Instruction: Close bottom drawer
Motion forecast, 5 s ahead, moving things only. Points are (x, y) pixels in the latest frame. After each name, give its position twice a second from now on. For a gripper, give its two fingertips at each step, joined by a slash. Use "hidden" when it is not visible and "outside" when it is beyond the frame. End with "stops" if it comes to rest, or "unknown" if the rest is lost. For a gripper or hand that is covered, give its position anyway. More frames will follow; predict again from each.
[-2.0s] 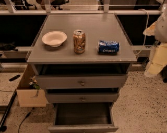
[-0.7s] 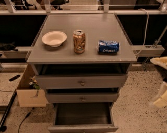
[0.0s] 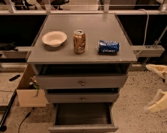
robot gripper with yellow fingers: (146, 66)/(145, 109) (143, 69)/(141, 111) (134, 79)/(131, 117) (130, 87)/(125, 123) (129, 97)/(124, 131) (127, 96)/(121, 129) (124, 96)/(118, 126) (123, 98)/(118, 124) (122, 101)/(119, 121) (121, 104)/(119, 116) (120, 108)/(120, 111)

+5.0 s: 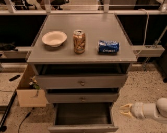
robot gripper with yellow fingers: (120, 108)/(120, 111) (113, 114)/(113, 116) (110, 117)/(110, 119) (107, 120)/(108, 122) (106, 121)/(107, 123) (106, 122)/(106, 124) (105, 125)/(105, 127) (103, 128)/(103, 130) (102, 130)/(102, 132) (101, 132)/(101, 132) (101, 132)/(101, 132)

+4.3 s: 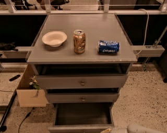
grey wooden drawer: (83, 118) (83, 118) (83, 118) (83, 118) (83, 118) (83, 117) (83, 114) (83, 111) (83, 110) (83, 110) (83, 106)
robot gripper with yellow fingers: (101, 132)/(101, 132) (101, 132)/(101, 132) (101, 131)/(101, 132) (101, 131)/(101, 132) (101, 131)/(101, 132) (102, 130)/(101, 132) (104, 125)/(101, 132) (105, 122)/(100, 132) (103, 121)/(100, 129) (100, 121)/(99, 124) (98, 117)/(98, 118)

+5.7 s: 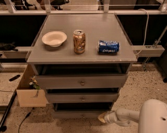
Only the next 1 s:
grey wooden drawer: (83, 105) (83, 104) (83, 102)
robot gripper with yellow fingers: (98, 117)/(98, 118) (99, 113)/(98, 118) (102, 108)/(95, 122)

